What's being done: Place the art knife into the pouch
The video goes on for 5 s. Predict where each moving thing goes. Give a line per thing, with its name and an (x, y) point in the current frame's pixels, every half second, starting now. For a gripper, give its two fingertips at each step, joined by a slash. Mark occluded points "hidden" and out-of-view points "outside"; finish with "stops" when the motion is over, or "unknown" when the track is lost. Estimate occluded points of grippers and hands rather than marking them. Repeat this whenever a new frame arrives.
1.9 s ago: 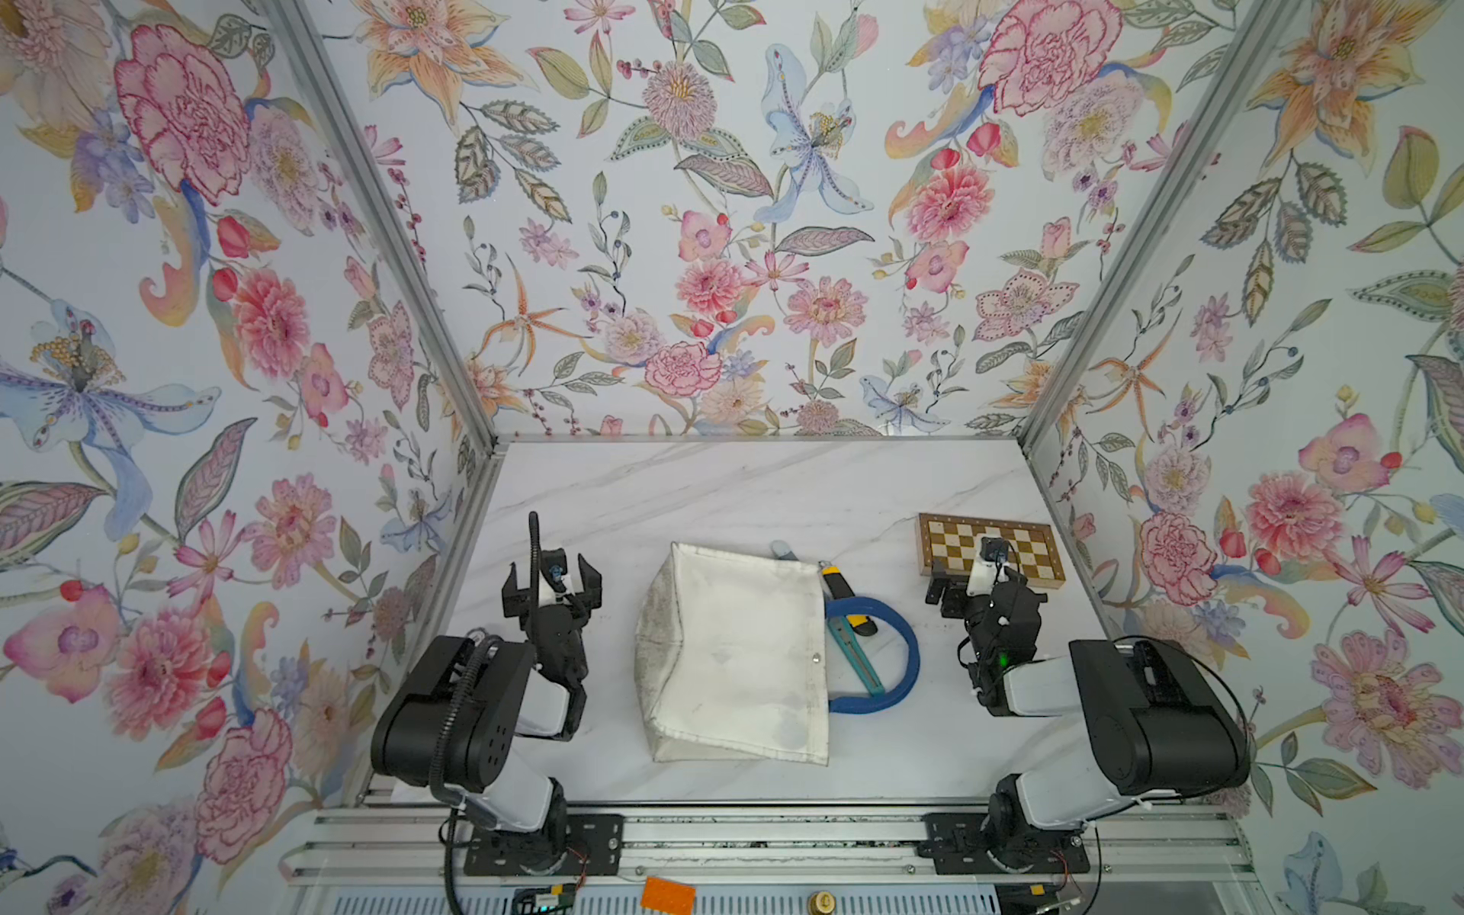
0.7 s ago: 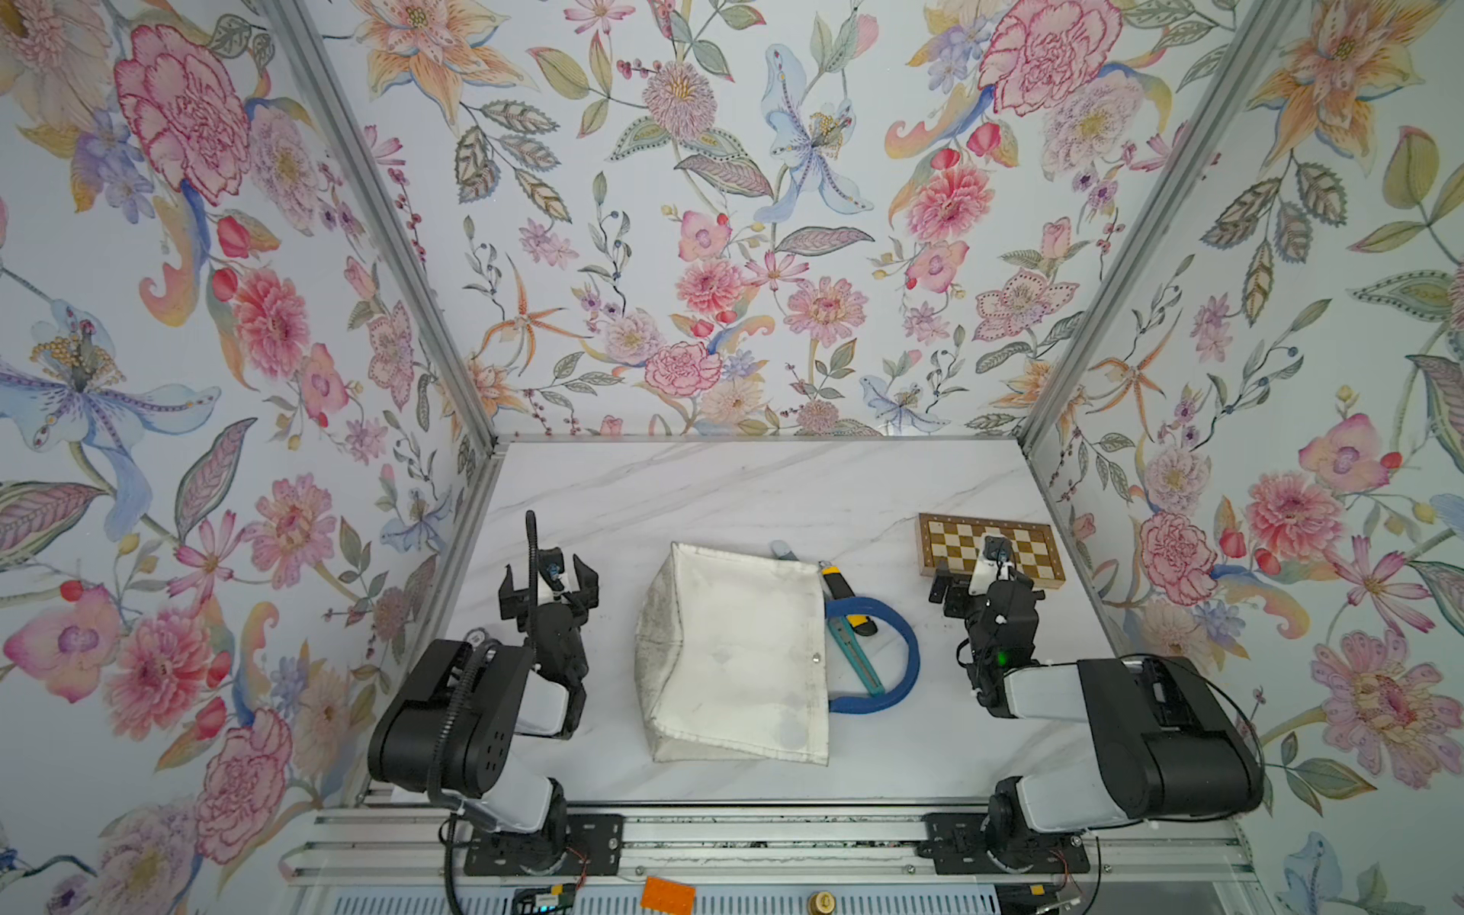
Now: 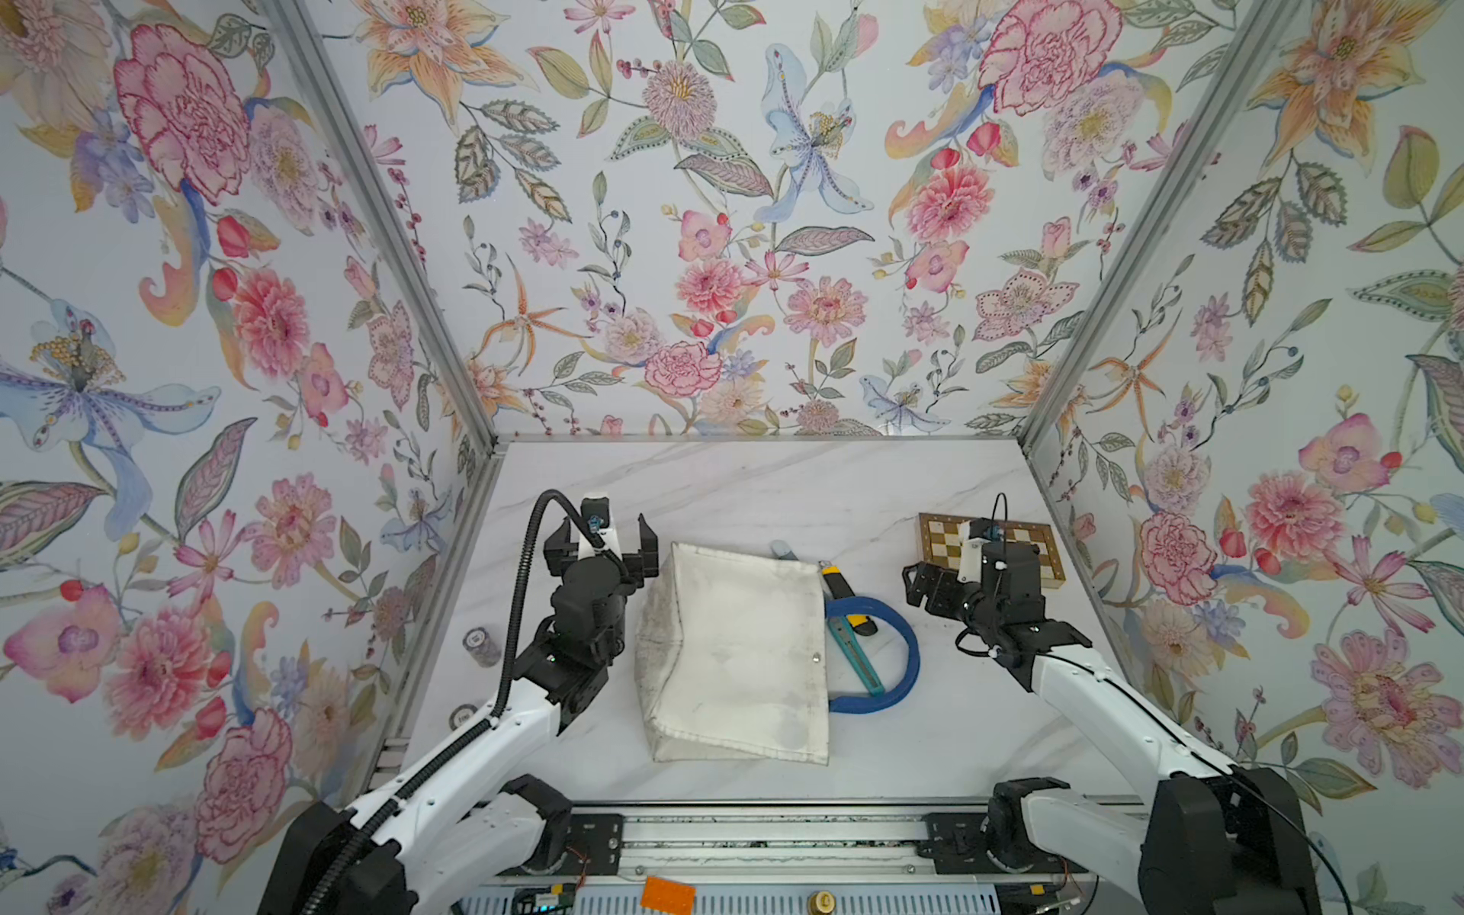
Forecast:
cream pouch with blue handles: (739, 650) (739, 650) (739, 650) (739, 650) (739, 648) (739, 644) (740, 640) (743, 635) (737, 623) (726, 617) (718, 615)
robot's left gripper: (572, 520)/(640, 518) (638, 531)/(703, 543) (671, 537)/(733, 556) (751, 560)/(805, 597) (803, 587)/(837, 621) (838, 591)/(866, 616) (862, 599)/(864, 601) (856, 548)/(859, 550) (843, 524)/(846, 527) (821, 510)/(825, 513) (785, 515)/(788, 518)
robot's right gripper: (905, 570)/(954, 582) (891, 625)/(913, 631) (900, 621)/(902, 621) (886, 573)/(887, 574) (861, 546)/(862, 547) (849, 534)/(850, 535) (855, 527)/(856, 528) (879, 541)/(910, 563) (892, 602)/(920, 617) (878, 605)/(900, 618) (832, 564)/(861, 573)

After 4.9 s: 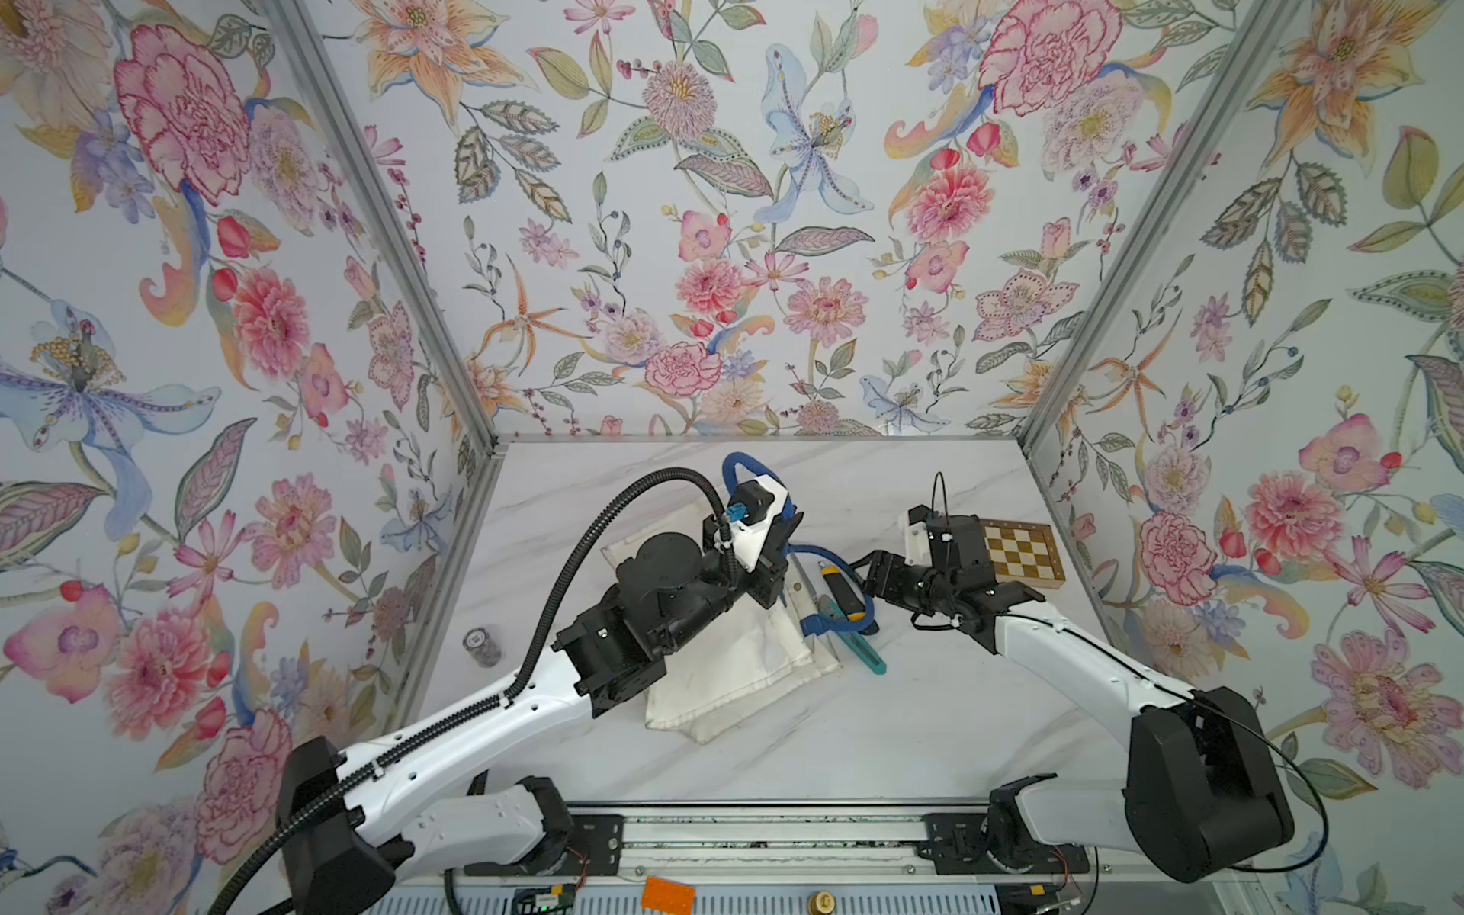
cream pouch with blue handles: (718, 615) (701, 619) (663, 634) (653, 636) (660, 637) (675, 637) (685, 633) (710, 609) (727, 586) stops
robot's left gripper: (798, 511)/(801, 514) (746, 531)/(750, 533) (693, 544)/(697, 546) (699, 539)/(703, 542) (743, 512)/(747, 515) (757, 512)/(761, 515) (766, 500)/(770, 503) (719, 520)/(723, 523) (615, 532)/(683, 538) (593, 496)/(670, 498) (530, 496)/(612, 489)
robot's right gripper: (849, 571)/(877, 581) (770, 577)/(805, 578) (746, 591)/(778, 591) (715, 606)/(743, 607) (717, 595)/(747, 599) (720, 605)/(750, 607) (721, 623)/(725, 624) (760, 577)/(761, 577) (779, 551)/(780, 551) stops

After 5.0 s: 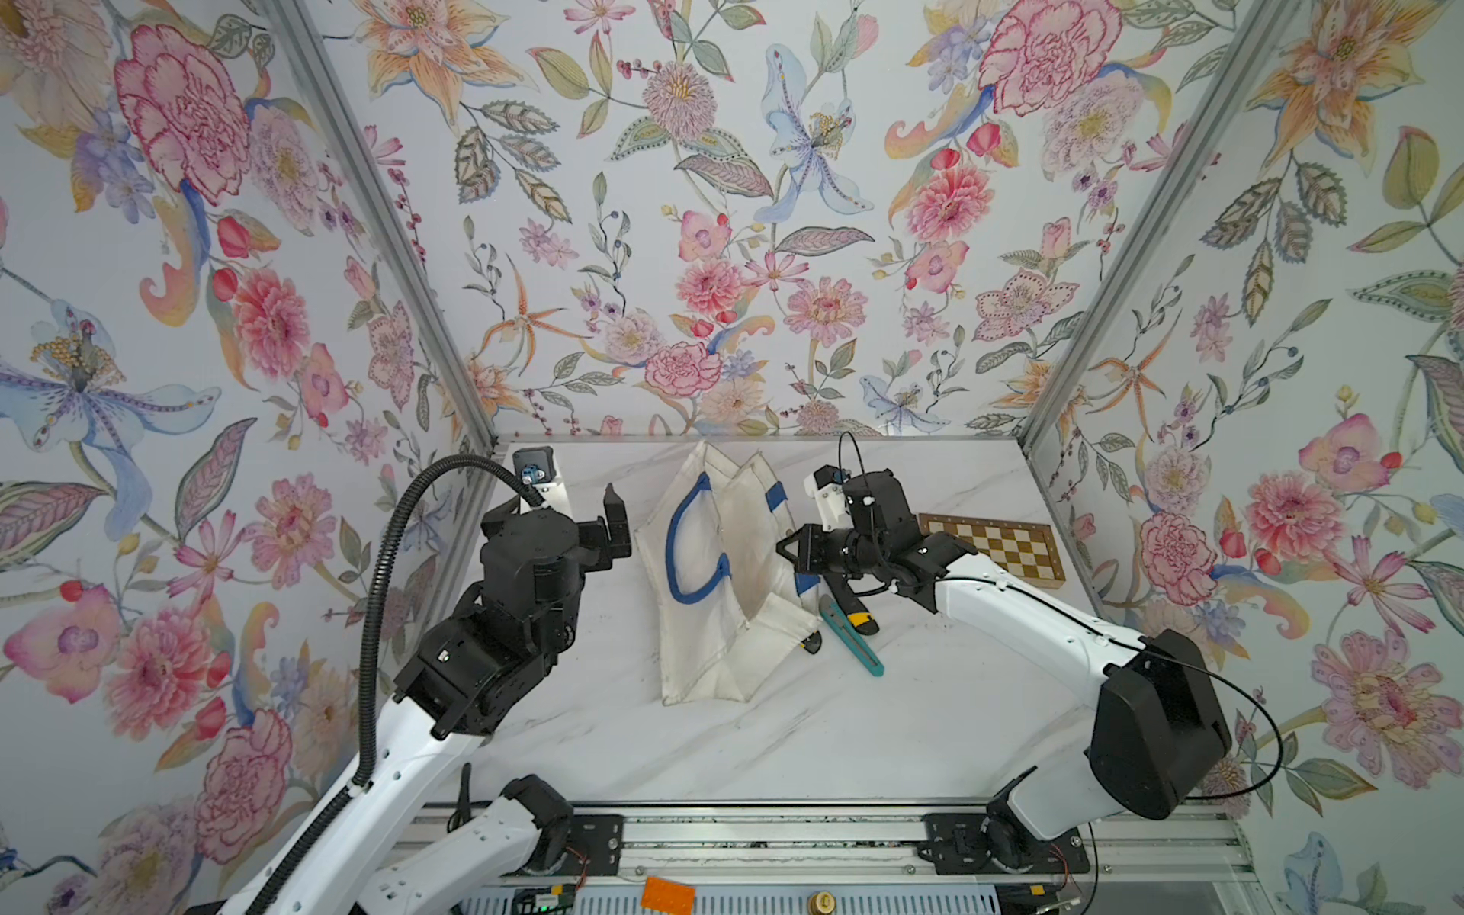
cream pouch with blue handles: (730, 579) (730, 579) (726, 581) (721, 585) (714, 587) (702, 585) (691, 582) stops
robot's left gripper: (530, 496)/(612, 489) (644, 503)/(710, 511) (681, 512)/(720, 518) (676, 530)/(679, 530) (610, 535)/(611, 535) (612, 535)/(614, 535) (628, 526)/(630, 526) (640, 524)/(642, 525) stops
robot's right gripper: (778, 547)/(779, 547) (770, 547)/(771, 547) (763, 546)/(764, 546) (753, 554)/(754, 553) (743, 562)/(754, 561) (797, 529)/(825, 532) (846, 580)/(870, 584) (850, 606)/(873, 607) stops

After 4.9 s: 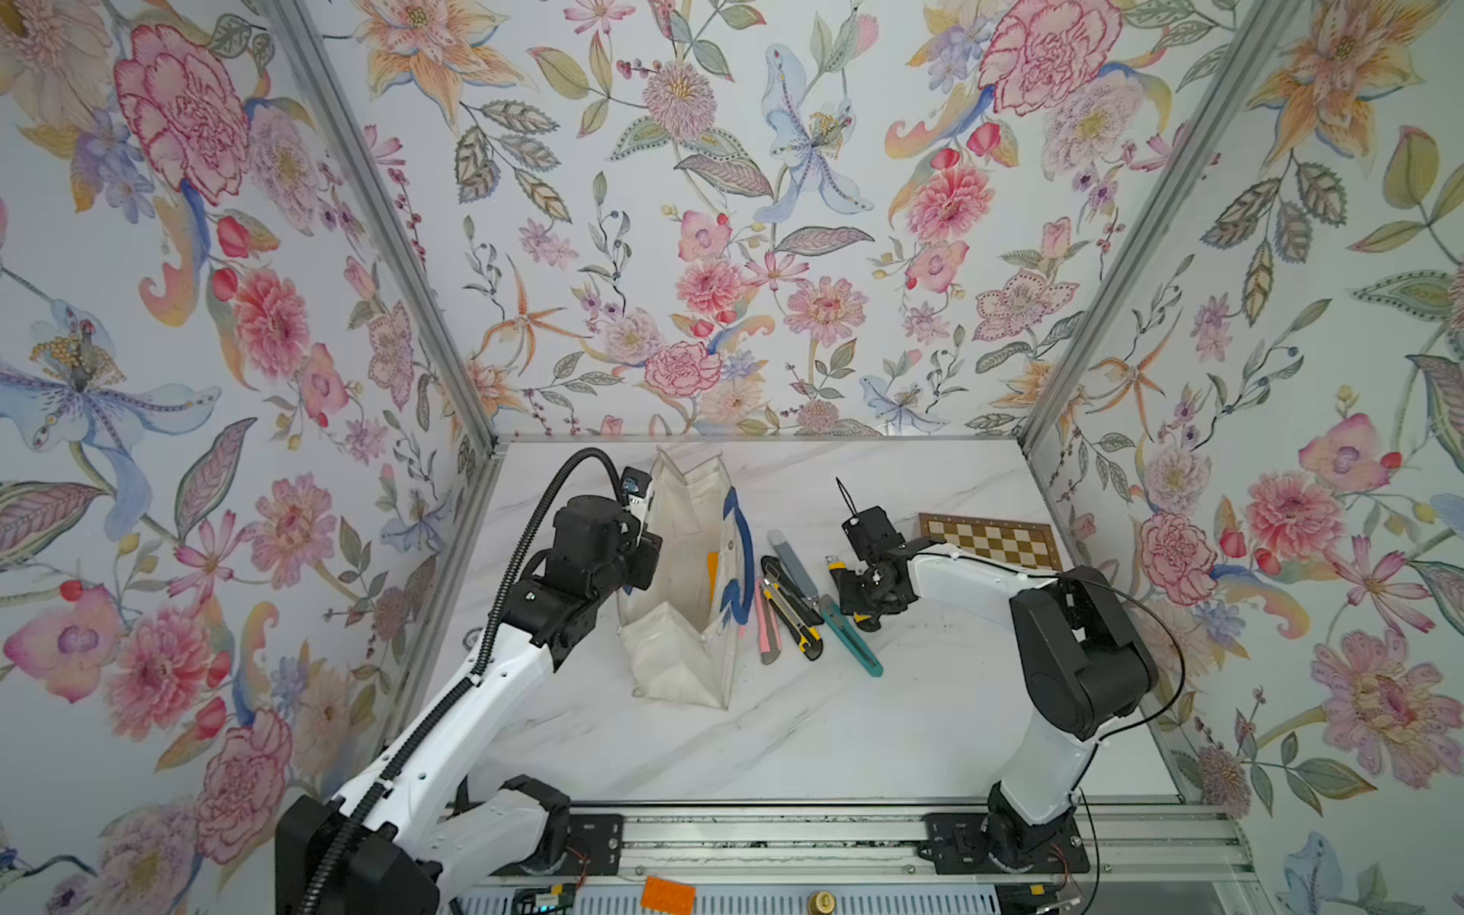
wide black and yellow art knife: (851, 595) (853, 594) (851, 590) (849, 582) (847, 562) (788, 519) (708, 509) (678, 548) (678, 588) (661, 588) (661, 588)
robot's left gripper: (643, 528)/(645, 528) (643, 529)/(645, 530) (643, 530)/(645, 530) (643, 530)/(645, 531) (643, 530)/(645, 531) (645, 531)/(646, 531) (647, 531)/(649, 531) (647, 532)/(648, 532) (613, 529)/(615, 529) (587, 511)/(621, 518) (626, 490)/(697, 512)
robot's right gripper: (842, 603)/(870, 603) (844, 600)/(864, 600) (844, 595)/(863, 596) (839, 588)/(857, 589) (838, 568)/(856, 570) (785, 513)/(803, 513) (686, 509)/(702, 506) (652, 517)/(691, 512) (712, 463)/(764, 457) (795, 540)/(848, 537) (827, 576)/(880, 573)

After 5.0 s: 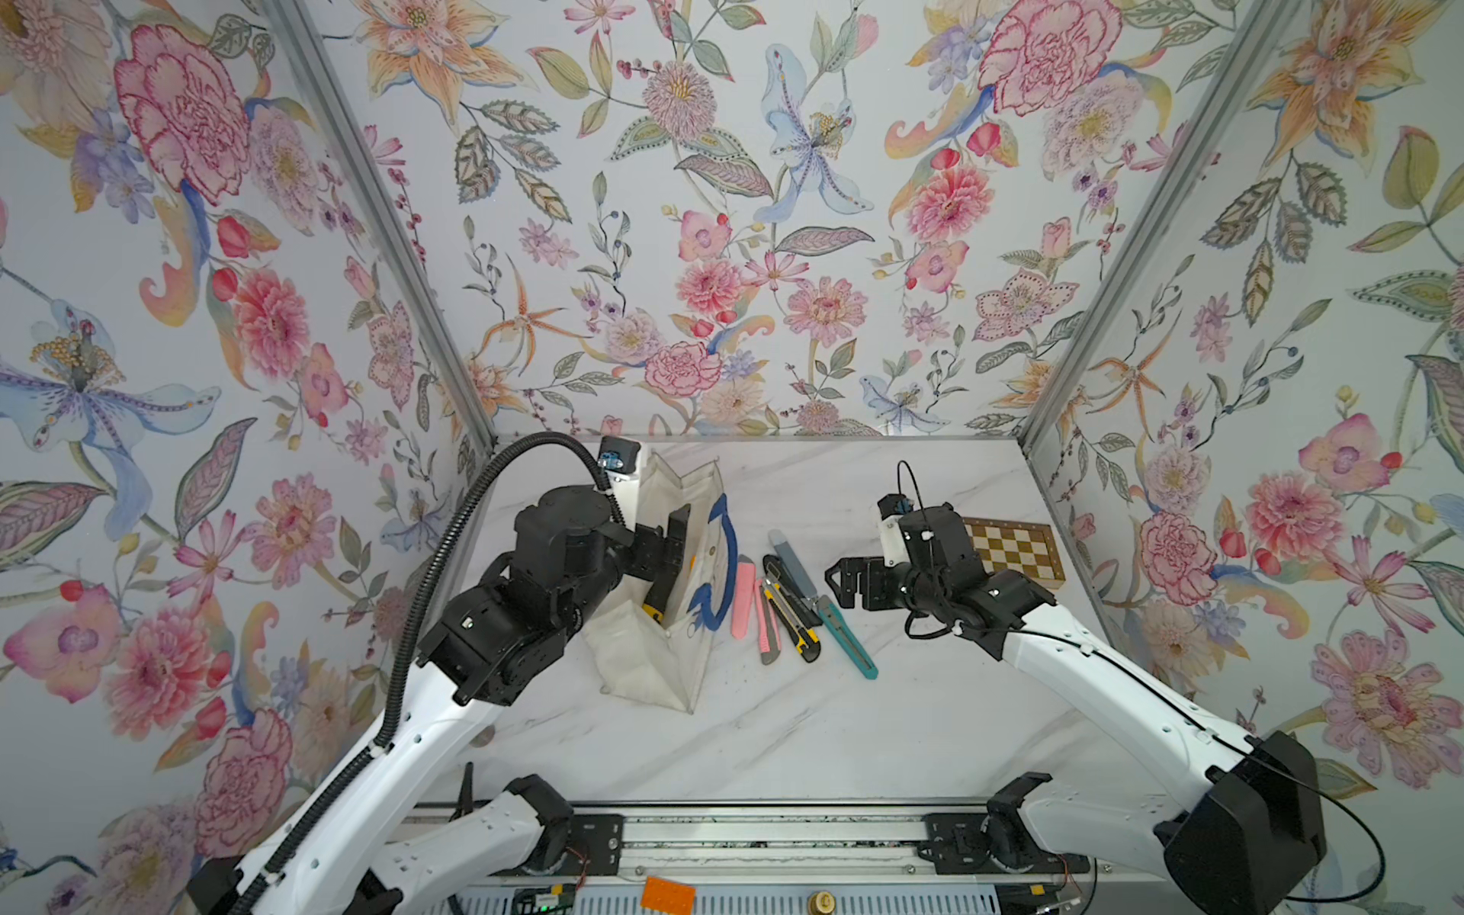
grey-blue art knife: (796, 570) (796, 570) hidden hidden hidden (798, 570) (808, 565) (820, 559) (831, 554) stops
robot's left gripper: (618, 488)/(688, 509) (741, 518)/(795, 544) (799, 546)/(833, 560) (800, 599)/(826, 604) (791, 615)/(819, 617) (786, 620)/(814, 622) (790, 618)/(819, 621) (793, 620)/(817, 623) (795, 619)/(816, 622) (789, 613)/(810, 619) (793, 589)/(814, 597)
robot's right gripper: (827, 575)/(880, 573) (847, 585)/(898, 579) (864, 602)/(914, 600) (861, 605)/(912, 604) (858, 606)/(909, 606) (861, 604)/(912, 605) (860, 606)/(911, 608) (862, 606)/(911, 608) (861, 605)/(910, 608) (859, 603)/(907, 607) (851, 607)/(897, 613)

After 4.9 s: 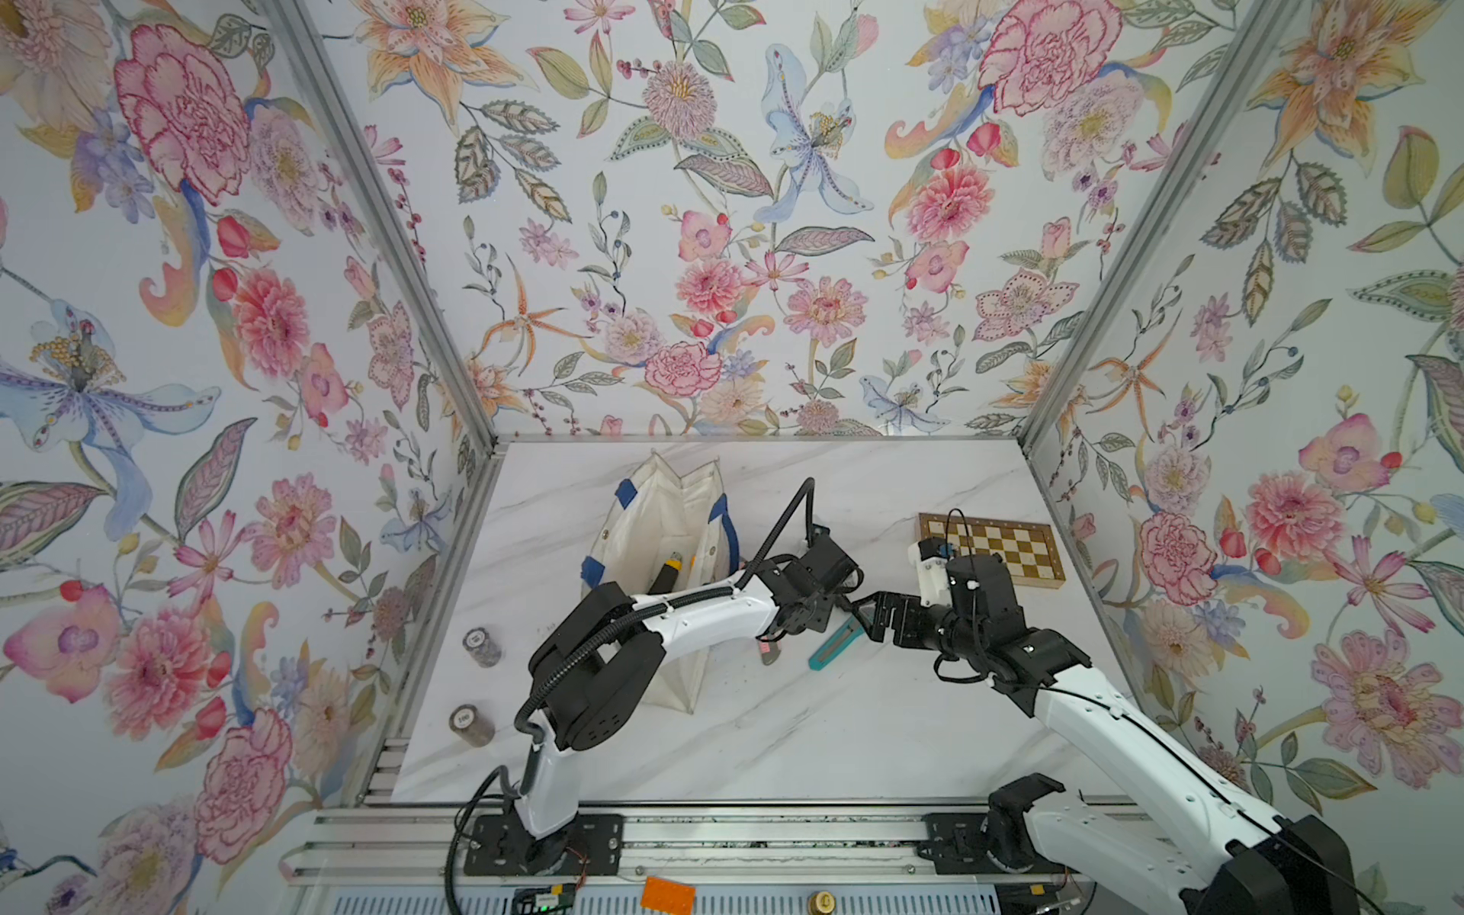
slim black and yellow art knife: hidden (812, 583) (842, 599) stops
robot's left gripper: (794, 595)/(815, 602) (791, 534)/(809, 540) (759, 511)/(788, 520) (786, 544)/(830, 572) (804, 564)/(842, 599) (816, 566)/(844, 599) (826, 581)/(844, 604) (820, 597)/(838, 619) (822, 599)/(839, 620) (822, 596)/(841, 619) (835, 598)/(849, 614)
robot's right gripper: (853, 607)/(899, 613) (849, 598)/(894, 606) (846, 594)/(890, 603) (866, 589)/(909, 596) (874, 589)/(916, 594) (879, 595)/(923, 599) (878, 597)/(923, 603) stops

